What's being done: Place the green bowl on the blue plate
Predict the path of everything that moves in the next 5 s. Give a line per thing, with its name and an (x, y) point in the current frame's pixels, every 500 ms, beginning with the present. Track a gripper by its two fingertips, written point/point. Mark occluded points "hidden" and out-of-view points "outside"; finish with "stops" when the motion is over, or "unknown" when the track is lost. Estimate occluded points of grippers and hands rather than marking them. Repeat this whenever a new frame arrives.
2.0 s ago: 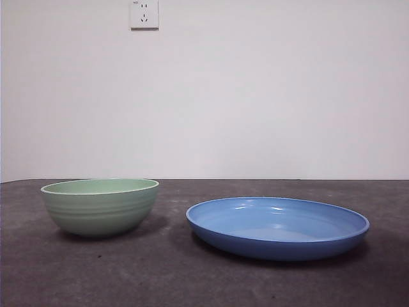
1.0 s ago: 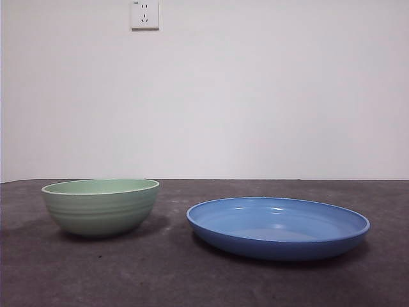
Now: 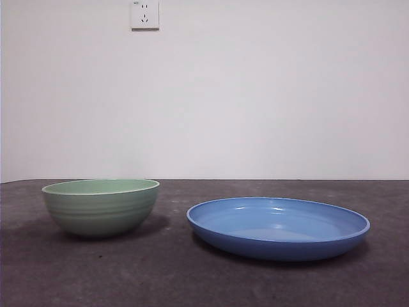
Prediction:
green bowl: (100, 207) (100, 207) (100, 207) (100, 207) (100, 207) (100, 207) (100, 207) (100, 207) (96, 204) (158, 129) (245, 169)
left gripper: outside outside outside (0, 42)/(29, 15) (0, 111)/(46, 86) (6, 171)/(65, 148) (16, 202)/(75, 182) (27, 209)/(67, 197) (51, 203)/(59, 200) (111, 123)/(117, 122) (195, 161)/(200, 160)

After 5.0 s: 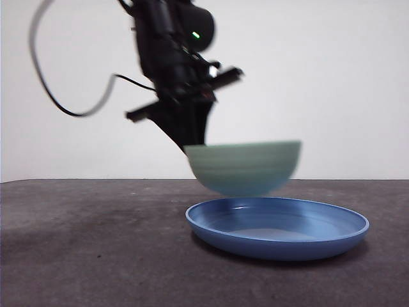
green bowl: (243, 168) (269, 193) (278, 199) (271, 205) (268, 207) stops
left gripper: (194, 161)/(199, 159) (219, 183)/(224, 182) (225, 186)/(232, 184) (199, 183)/(239, 180) (158, 94)/(215, 77) outside outside outside outside outside outside
right gripper: outside outside outside outside outside outside outside outside outside (355, 77)/(408, 110) (339, 118)/(390, 153)

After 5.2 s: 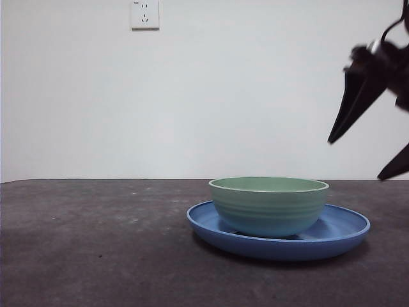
green bowl: (268, 207) (268, 207) (268, 207) (269, 207) (268, 202) (255, 179) (215, 166) (185, 182) (180, 196) (181, 205) (181, 206)
blue plate: (278, 228) (278, 228) (278, 228) (278, 228) (278, 223) (264, 196) (223, 185) (191, 203) (186, 218) (185, 227) (185, 227)
right gripper: (330, 143)/(379, 178) (330, 181)/(369, 208) (333, 200)/(364, 220) (334, 216)/(358, 231) (336, 223)/(344, 225) (320, 194)/(327, 197) (282, 179)/(289, 182) (257, 194)/(264, 195) (249, 206)/(262, 209) (243, 211)/(266, 216) (262, 136)/(292, 150)

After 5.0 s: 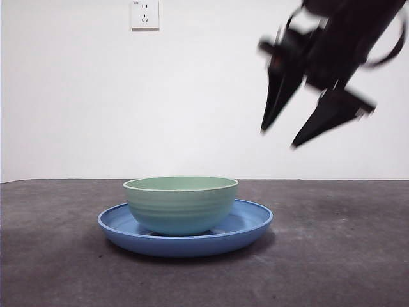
right gripper: (263, 132)/(293, 147) (301, 3)/(366, 51) outside outside outside outside outside outside outside outside outside

